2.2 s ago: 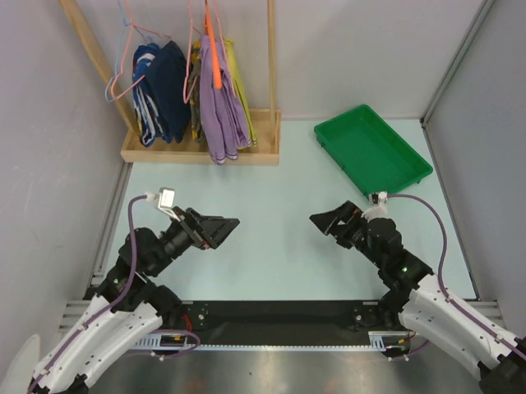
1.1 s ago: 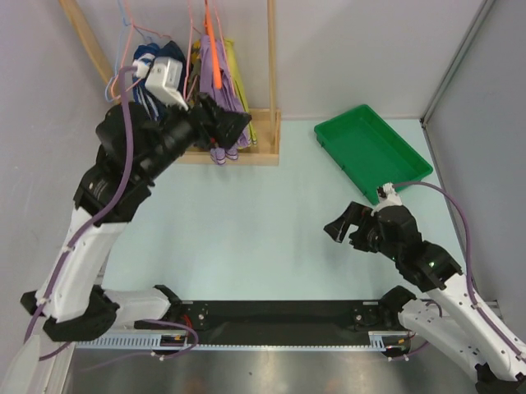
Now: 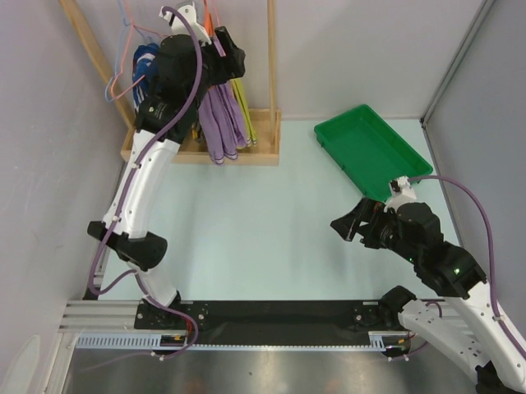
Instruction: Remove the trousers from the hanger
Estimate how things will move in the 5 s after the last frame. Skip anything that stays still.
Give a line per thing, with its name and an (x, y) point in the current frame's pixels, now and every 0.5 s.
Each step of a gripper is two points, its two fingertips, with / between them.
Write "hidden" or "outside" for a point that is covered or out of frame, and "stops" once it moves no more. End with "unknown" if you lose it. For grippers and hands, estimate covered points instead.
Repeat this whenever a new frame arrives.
yellow trousers: (239, 94) (237, 97) (236, 98) (236, 97) (236, 95) (239, 88) (238, 78) (232, 85) (233, 126) (241, 179) (246, 210)
pink wire hanger: (223, 48) (221, 48) (220, 49) (221, 49) (221, 49) (221, 46) (214, 43) (201, 57) (196, 100) (205, 149) (220, 173)
robot's left gripper: (215, 59)/(242, 52) (211, 68)/(236, 62) (220, 58)/(229, 56) (224, 54)/(224, 54) (223, 53)/(223, 53) (223, 48)/(223, 48) (218, 35)/(218, 35) (193, 43)/(193, 43) (187, 108)/(187, 108) (199, 164)/(199, 164) (211, 185)/(211, 185)
robot's right gripper: (333, 223)/(357, 228) (335, 221)/(359, 227) (337, 221)/(361, 227) (339, 219)/(363, 225) (337, 218)/(361, 224) (337, 218)/(361, 224) (336, 218)/(360, 224) (328, 225)/(353, 227) (310, 236)/(330, 228) (256, 206)/(272, 201) (229, 181)/(249, 179)

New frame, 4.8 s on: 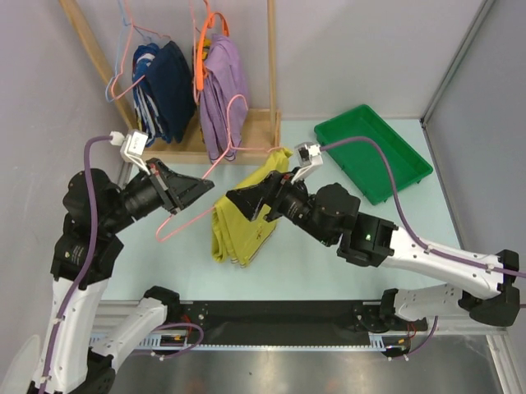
yellow trousers: (247, 211) (245, 209) (258, 213) (268, 185) (272, 193) (278, 204) (273, 209) (253, 184) (237, 176) (249, 178) (242, 178)
pink wire hanger: (220, 171) (219, 176) (225, 177) (238, 175) (253, 196) (266, 205) (267, 202) (254, 177) (247, 169) stops
robot's left gripper: (212, 181)/(212, 181) (211, 187)/(211, 187) (217, 191)/(217, 191) (230, 190)/(231, 198) (264, 204)/(264, 208) (277, 213)/(277, 214) (276, 207)/(276, 207) (264, 176)/(264, 176) (255, 167)/(255, 167) (256, 171)/(256, 171) (256, 172)/(256, 172)
robot's right gripper: (229, 191)/(249, 187) (212, 166)/(231, 165) (217, 160)/(218, 160) (225, 162)/(225, 162) (248, 184)/(248, 184) (258, 193)/(258, 193) (267, 195)/(273, 191) (274, 222)/(293, 209) (252, 240)/(272, 222) (254, 220)/(270, 208) (250, 209)/(267, 198)

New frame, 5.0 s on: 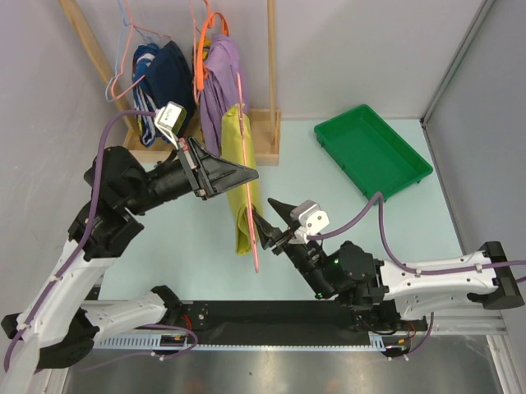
yellow trousers: (241, 178) (248, 181) (244, 177) (249, 174) (251, 171) (241, 171) (241, 174) (245, 182) (250, 189) (257, 175) (272, 166)
pink wire hanger: (247, 172) (247, 173) (247, 172) (245, 171) (243, 170) (243, 171) (241, 172) (242, 175) (240, 177) (228, 177) (228, 182)
robot's left gripper: (256, 172)/(256, 172) (256, 172)/(256, 172) (256, 171)/(256, 171) (253, 171)/(253, 171) (253, 170)/(253, 170) (253, 171)/(253, 171) (245, 172)/(245, 172) (246, 170)/(246, 170) (251, 182)/(251, 182) (242, 192)/(242, 192) (238, 197)/(238, 197)
robot's right gripper: (252, 209)/(269, 198) (250, 215)/(267, 203) (252, 204)/(269, 194) (245, 195)/(263, 188) (256, 196)/(276, 183) (241, 191)/(260, 181) (261, 175)/(265, 173) (264, 175)/(265, 174) (270, 172)/(271, 171) (285, 152)/(287, 152) (306, 140)/(308, 140)

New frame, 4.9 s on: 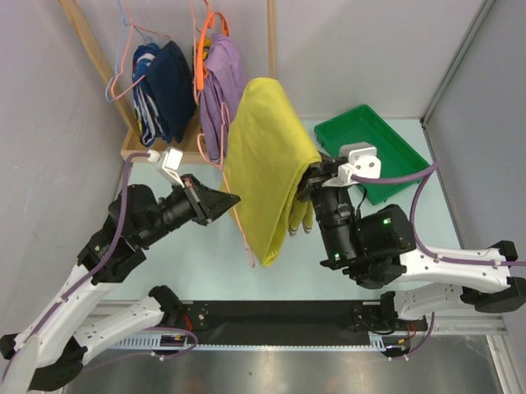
yellow trousers: (266, 167) (325, 159) (384, 152) (422, 153) (410, 147) (381, 142) (375, 141) (371, 141) stops
pink wire hanger: (228, 181) (228, 189) (228, 197) (235, 205) (244, 209) (246, 207) (246, 207) (245, 206) (244, 205) (242, 204) (237, 201)
robot's left gripper: (238, 196)/(238, 196) (236, 208)/(236, 208) (235, 213)/(235, 213) (241, 221)/(241, 221) (249, 222)/(249, 222) (251, 220)/(251, 220) (251, 221)/(251, 221) (249, 222)/(249, 222) (250, 218)/(250, 218) (248, 213)/(248, 213) (244, 211)/(244, 211)
robot's right gripper: (304, 142)/(306, 141) (354, 118)/(356, 118) (420, 104)/(421, 104) (448, 120)/(450, 120) (423, 114)/(425, 114) (367, 112)/(368, 112) (348, 122)/(361, 121) (345, 122)/(373, 122) (273, 211)/(301, 203) (249, 260)/(270, 246) (241, 262)/(259, 247)

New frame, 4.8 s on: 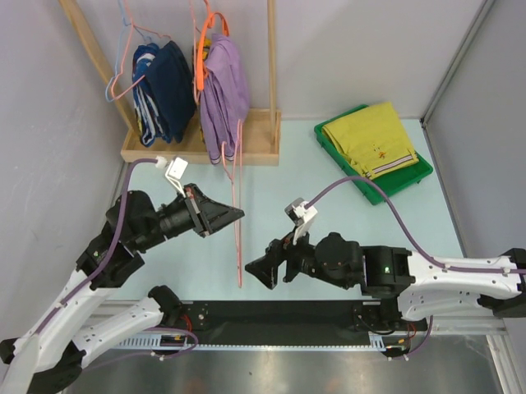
pink wire hanger: (236, 201) (239, 202) (240, 199) (241, 197) (247, 176) (243, 151) (238, 145) (237, 148) (241, 147) (249, 143) (236, 111)
robot's left gripper: (244, 211)/(244, 211) (242, 210)/(242, 210) (243, 211)/(243, 211) (243, 211)/(245, 212) (204, 217)/(213, 221) (216, 219)/(225, 226) (230, 204)/(238, 210) (217, 206)/(228, 214) (235, 212)/(238, 213) (241, 209)/(241, 209) (241, 177)/(241, 177)
robot's right gripper: (247, 265)/(266, 249) (230, 248)/(242, 237) (223, 240)/(229, 233) (224, 238)/(224, 238) (236, 218)/(236, 218) (227, 180)/(227, 180) (221, 177)/(221, 177) (220, 180)/(220, 180) (218, 184)/(218, 184) (224, 181)/(230, 181) (319, 177)/(328, 178)

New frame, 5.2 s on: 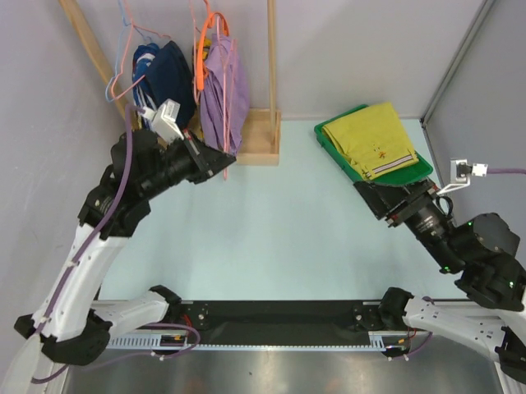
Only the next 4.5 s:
pink wire hanger: (227, 95) (242, 59) (245, 45) (248, 37) (249, 35) (248, 38) (246, 45) (251, 49) stops
robot's left gripper: (234, 158)/(234, 158) (249, 112)/(249, 112) (258, 88)/(258, 88) (261, 75)/(261, 75) (265, 70)/(265, 70) (264, 77)/(264, 77) (253, 94)/(262, 78) (228, 101)/(242, 89) (225, 201)/(236, 209) (237, 243)/(234, 253)
robot's right gripper: (354, 181)/(361, 182) (347, 195)/(358, 196) (361, 198)/(371, 199) (367, 200)/(376, 201) (367, 200)/(377, 201) (363, 199)/(373, 200) (349, 200)/(360, 201) (324, 205)/(337, 205) (296, 226)/(308, 226) (316, 223)/(320, 224)

